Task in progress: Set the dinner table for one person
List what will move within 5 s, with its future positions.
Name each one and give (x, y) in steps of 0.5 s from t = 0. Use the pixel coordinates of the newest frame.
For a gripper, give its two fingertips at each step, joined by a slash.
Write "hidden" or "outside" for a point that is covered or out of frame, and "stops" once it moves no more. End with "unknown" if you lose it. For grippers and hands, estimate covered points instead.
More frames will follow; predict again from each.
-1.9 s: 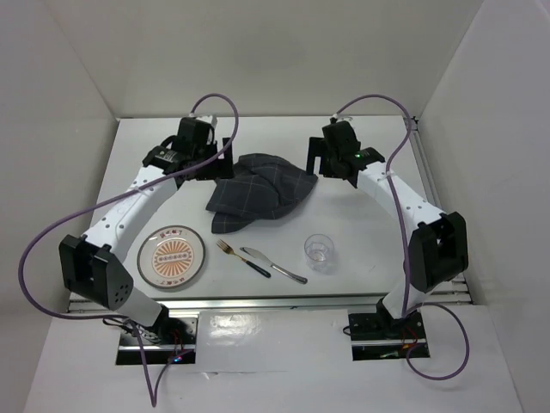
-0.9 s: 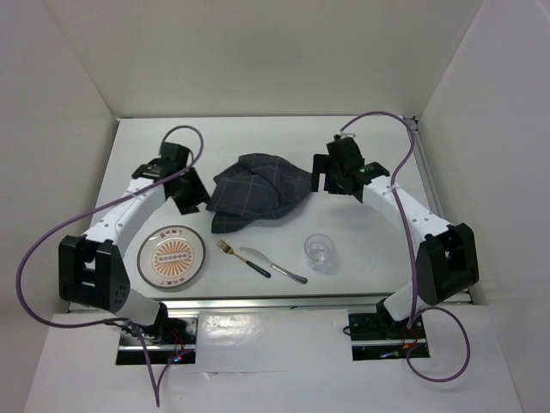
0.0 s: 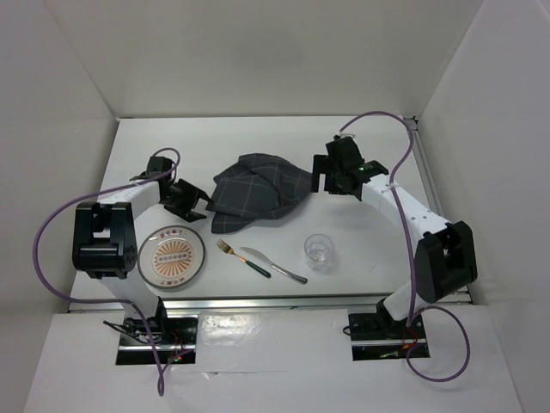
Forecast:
dark checked cloth placemat: (260, 191) (260, 191) (260, 191) (260, 191) (260, 190) (260, 189) (255, 184) (273, 130) (282, 152) (281, 179) (281, 179)
robot's left gripper: (205, 216)/(212, 202) (211, 215)/(217, 202) (214, 210)/(220, 196) (212, 205)/(216, 197) (211, 189)/(211, 189) (210, 187)/(210, 187) (209, 178)/(209, 178) (195, 79)/(195, 79) (195, 172)/(207, 159) (188, 188)/(200, 177) (200, 224)/(216, 212)
robot's right gripper: (317, 187)/(345, 189) (320, 190)/(348, 192) (323, 190)/(351, 194) (322, 190)/(351, 194) (316, 183)/(336, 194) (307, 186)/(321, 198) (305, 180)/(305, 180) (338, 75)/(338, 75) (344, 155)/(357, 164) (361, 202)/(361, 202) (346, 219)/(358, 231)

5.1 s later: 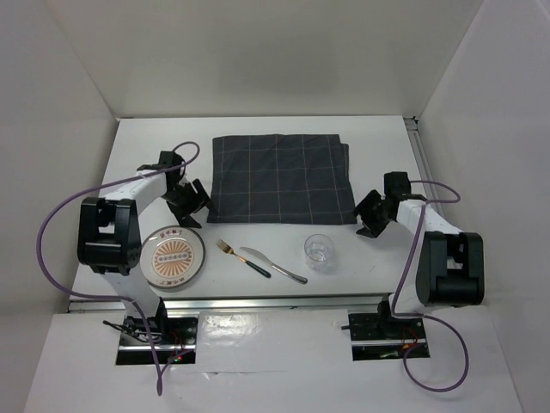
dark checked cloth placemat: (281, 179) (281, 179) (281, 175) (281, 167) (276, 186) (273, 189) stops
clear drinking glass: (319, 251) (319, 251) (319, 251) (319, 251) (319, 251) (319, 251) (319, 251) (319, 251) (319, 251) (318, 244) (322, 176)
robot's left gripper: (200, 226)/(216, 214) (204, 223)/(216, 214) (211, 213)/(211, 213) (209, 195)/(209, 195) (203, 225)/(203, 225) (196, 225)/(200, 223) (184, 216)/(204, 205) (183, 179)/(204, 169) (187, 185)/(209, 176) stops
robot's right gripper: (347, 219)/(357, 231) (346, 219)/(353, 227) (348, 216)/(348, 216) (352, 197)/(352, 197) (349, 224)/(349, 224) (343, 226)/(343, 226) (342, 216)/(361, 231) (322, 220)/(349, 227) (320, 245)/(338, 249) (333, 253)/(333, 253) (337, 173)/(337, 174)

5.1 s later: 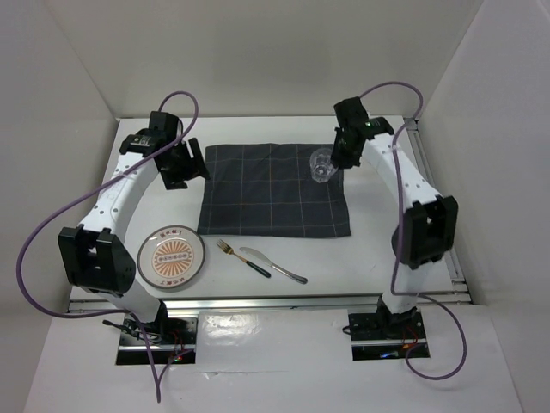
clear drinking glass: (323, 164) (327, 151) stops
plate with orange sunburst: (171, 256) (171, 256) (171, 256) (171, 256) (171, 256) (171, 256) (171, 257) (166, 258) (168, 257) (228, 176) (273, 179)
robot's left gripper: (187, 186)/(208, 177) (181, 189)/(207, 179) (171, 202)/(198, 192) (159, 195)/(186, 182) (143, 182)/(170, 164) (143, 189)/(170, 171) (145, 193)/(173, 176) (145, 194)/(172, 177) (144, 191)/(172, 174) (146, 182)/(173, 164) (155, 183)/(182, 166)
robot's right gripper: (337, 167)/(338, 167) (339, 152)/(340, 152) (332, 154)/(345, 158) (327, 139)/(352, 146) (223, 215)/(243, 211) (201, 254)/(216, 252) (194, 257)/(209, 255) (196, 256)/(199, 256) (195, 246)/(195, 246) (252, 179)/(252, 179) (299, 186)/(299, 186)

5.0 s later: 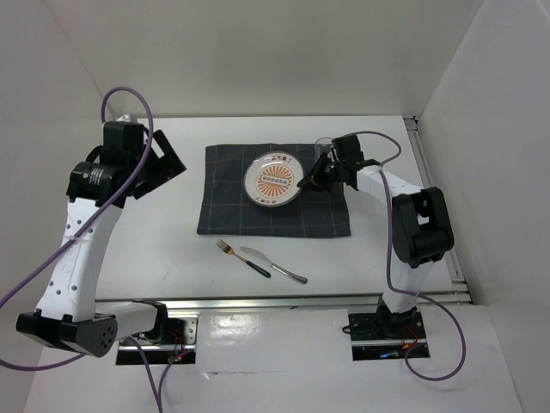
gold fork with dark handle: (244, 259) (244, 259) (244, 259) (244, 259) (244, 259) (244, 259) (244, 259) (243, 260) (240, 266) (238, 219) (230, 190)
robot's left gripper: (156, 183)/(183, 167) (159, 183)/(186, 167) (162, 185)/(188, 169) (181, 219)/(208, 209) (213, 271)/(235, 263) (246, 275)/(264, 264) (251, 272)/(261, 263) (256, 273)/(262, 268) (253, 278)/(256, 276) (239, 242)/(243, 241) (228, 202)/(231, 202)
robot's right gripper: (299, 185)/(299, 186) (299, 191)/(299, 191) (289, 187)/(305, 201) (297, 186)/(317, 194) (296, 242)/(310, 241) (303, 234)/(316, 236) (311, 238)/(325, 240) (315, 236)/(328, 237) (316, 233)/(330, 233) (317, 227)/(331, 227) (319, 216)/(333, 217)

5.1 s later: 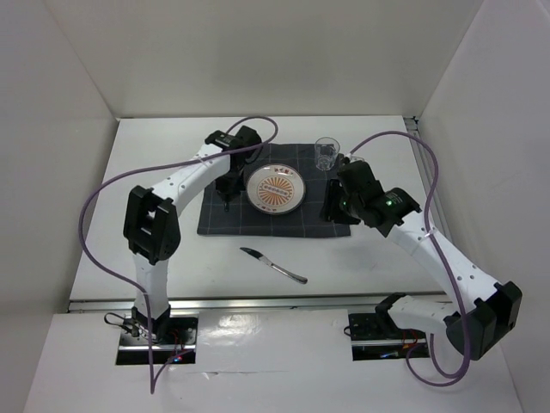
silver table knife: (273, 265) (273, 265) (273, 265) (273, 265) (273, 265) (273, 265) (273, 265) (274, 264) (275, 251) (277, 226) (292, 204)
robot's left gripper: (226, 198)/(229, 199) (230, 200)/(233, 200) (227, 202)/(230, 202) (225, 208)/(230, 208) (222, 195)/(238, 194) (209, 156)/(227, 154) (206, 164)/(223, 162) (205, 165)/(223, 162) (205, 165)/(223, 162) (201, 164)/(219, 161) (195, 159)/(212, 155)
robot's right gripper: (321, 214)/(336, 216) (325, 207)/(339, 209) (325, 205)/(339, 208) (320, 206)/(340, 209) (288, 238)/(308, 231) (280, 279)/(292, 269) (274, 277)/(284, 268) (278, 271)/(283, 267) (280, 269)/(283, 266) (275, 256)/(278, 253) (293, 208)/(296, 207)

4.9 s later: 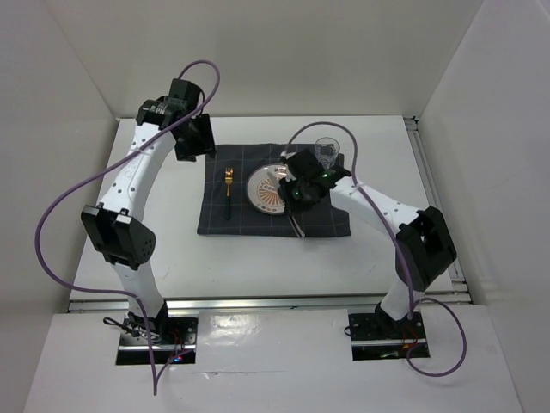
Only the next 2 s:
silver table knife: (286, 205) (315, 199) (322, 196) stops
robot's right gripper: (287, 212)/(290, 211) (313, 204)/(317, 205) (320, 202)/(323, 203) (315, 200)/(328, 203) (323, 180)/(349, 186)

